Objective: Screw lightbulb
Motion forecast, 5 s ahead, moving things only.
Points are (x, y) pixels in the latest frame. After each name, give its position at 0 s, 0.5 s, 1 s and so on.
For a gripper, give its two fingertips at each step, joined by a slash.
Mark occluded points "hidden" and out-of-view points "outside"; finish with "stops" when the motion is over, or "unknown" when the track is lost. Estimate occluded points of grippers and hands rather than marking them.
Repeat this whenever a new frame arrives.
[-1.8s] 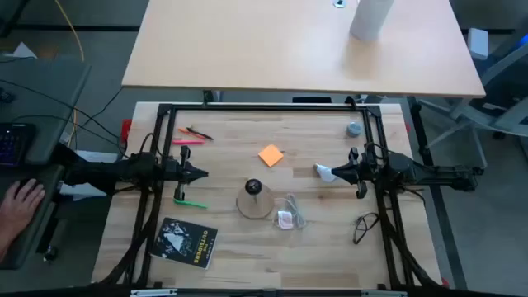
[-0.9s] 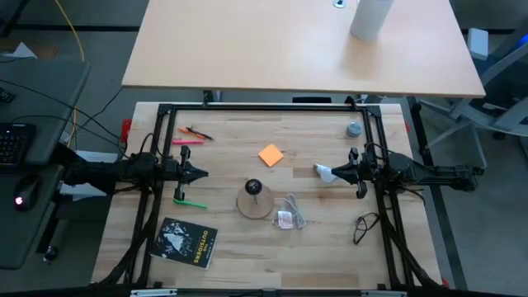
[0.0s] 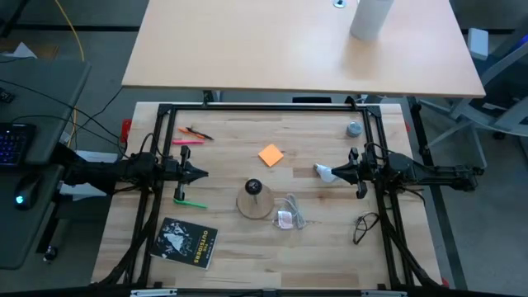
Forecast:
robot's left gripper: (208, 174)/(208, 174) (208, 174)/(208, 174) (198, 139)/(198, 139) (226, 116)/(226, 116) (224, 88)/(226, 91) (216, 90)/(223, 101) (218, 104)/(223, 117) (216, 100)/(222, 112) stops
robot's right gripper: (331, 171)/(331, 170) (331, 171)/(331, 170) (331, 171)/(331, 170) (331, 171)/(331, 171) (353, 142)/(353, 141) (334, 119)/(334, 118) (311, 139)/(312, 138) (319, 169)/(327, 159) (320, 175)/(328, 165) (320, 179)/(327, 171) (308, 163)/(312, 158)

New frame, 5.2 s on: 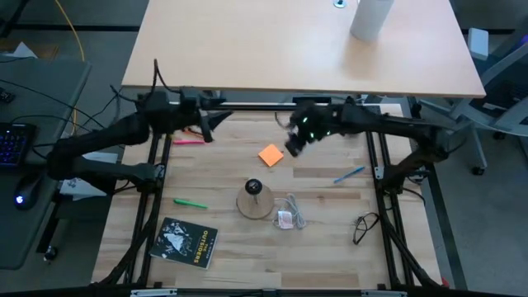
white light bulb: hidden hidden hidden (268, 119) (265, 120) (265, 120) (265, 120) (265, 120) (264, 118) (252, 100) (231, 73)
robot's left gripper: (229, 100)/(234, 111) (250, 112)/(251, 121) (257, 98)/(255, 114) (261, 95)/(260, 111) (270, 106)/(269, 123) (270, 101)/(270, 119) (270, 103)/(270, 115) (270, 107)/(270, 114) (270, 106)/(270, 113) (249, 80)/(249, 86) (220, 50)/(219, 53)
robot's right gripper: (286, 141)/(291, 136) (269, 100)/(272, 95) (265, 113)/(267, 105) (257, 123)/(259, 114) (257, 121)/(259, 112) (257, 121)/(259, 112) (257, 121)/(259, 112) (257, 121)/(259, 112) (258, 121)/(262, 108) (270, 119)/(275, 103) (257, 87)/(263, 69)

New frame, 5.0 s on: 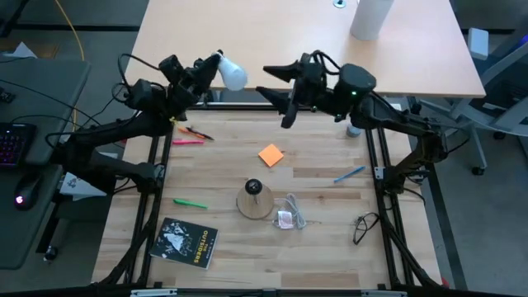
white light bulb: (231, 73) (223, 63) (224, 64) (241, 64) (250, 63) (254, 69) (256, 70) (257, 71) (258, 70) (265, 76) (277, 109)
robot's left gripper: (220, 50)/(219, 53) (210, 42)/(207, 44) (212, 42)/(209, 45) (230, 40)/(227, 44) (239, 41)/(237, 45) (246, 47)/(244, 50) (248, 48)/(246, 52) (248, 48)/(246, 52) (250, 49)/(247, 53) (240, 41)/(238, 47) (245, 97)/(245, 106)
robot's right gripper: (257, 87)/(263, 69) (260, 79)/(264, 67) (262, 69)/(266, 64) (259, 68)/(259, 73) (260, 66)/(258, 72) (260, 68)/(258, 73) (259, 70)/(257, 76) (258, 72)/(257, 77) (258, 73)/(257, 77) (267, 76)/(267, 75) (277, 122)/(280, 111)

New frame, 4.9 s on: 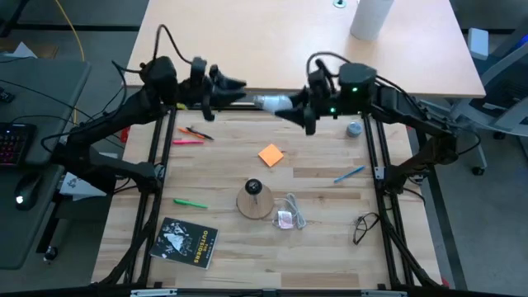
white light bulb: (276, 104) (283, 128) (279, 130) hidden hidden hidden hidden hidden hidden (266, 128) (251, 147)
robot's left gripper: (246, 86)/(246, 95) (252, 117)/(252, 132) (269, 122)/(268, 139) (268, 117)/(269, 133) (268, 119)/(271, 134) (270, 120)/(271, 128) (269, 119)/(271, 128) (269, 120)/(271, 128) (267, 120)/(268, 128) (266, 127)/(266, 135) (252, 149)/(253, 155)
robot's right gripper: (276, 114)/(279, 105) (285, 137)/(288, 123) (285, 137)/(286, 122) (280, 133)/(281, 118) (277, 132)/(278, 117) (275, 132)/(276, 116) (275, 131)/(277, 116) (275, 132)/(278, 116) (280, 137)/(283, 111) (289, 115)/(299, 90) (288, 108)/(299, 83)

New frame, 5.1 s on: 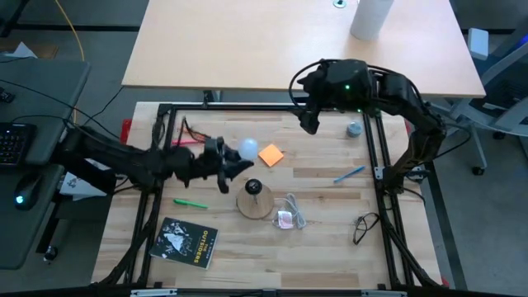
white light bulb: (248, 151) (252, 172) (255, 178) (246, 170) (253, 171) (253, 174) stops
robot's left gripper: (253, 156)/(254, 162) (255, 174)/(258, 181) (259, 180)/(261, 188) (251, 172)/(253, 179) (257, 173)/(260, 179) (256, 176)/(259, 183) stops
robot's right gripper: (286, 108)/(297, 83) (279, 110)/(289, 86) (276, 121)/(288, 97) (277, 129)/(288, 104) (277, 128)/(289, 103) (277, 128)/(289, 103) (277, 128)/(288, 103) (276, 132)/(287, 107) (269, 147)/(279, 123) (275, 157)/(275, 156) (263, 165)/(263, 165)

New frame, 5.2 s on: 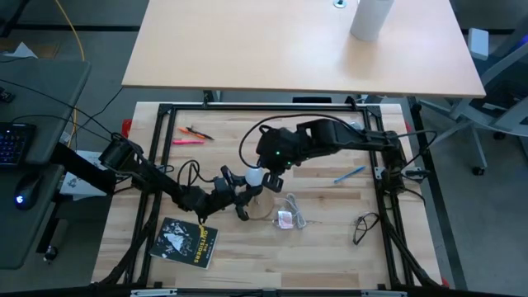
robot's left gripper: (258, 178)/(262, 186) (258, 178)/(263, 188) (258, 178)/(263, 189) (259, 181)/(263, 191) (260, 182)/(264, 193) (259, 180)/(265, 195) (258, 176)/(264, 192) (255, 173)/(263, 188) (255, 178)/(261, 193) (246, 183)/(253, 199) (240, 192)/(246, 209)
robot's right gripper: (264, 166)/(264, 166) (262, 170)/(262, 170) (259, 171)/(259, 171) (259, 171)/(259, 171) (259, 171)/(259, 171) (259, 171)/(259, 171) (259, 170)/(259, 170) (259, 169)/(259, 169) (264, 158)/(264, 158) (270, 149)/(270, 149) (280, 152)/(280, 152)

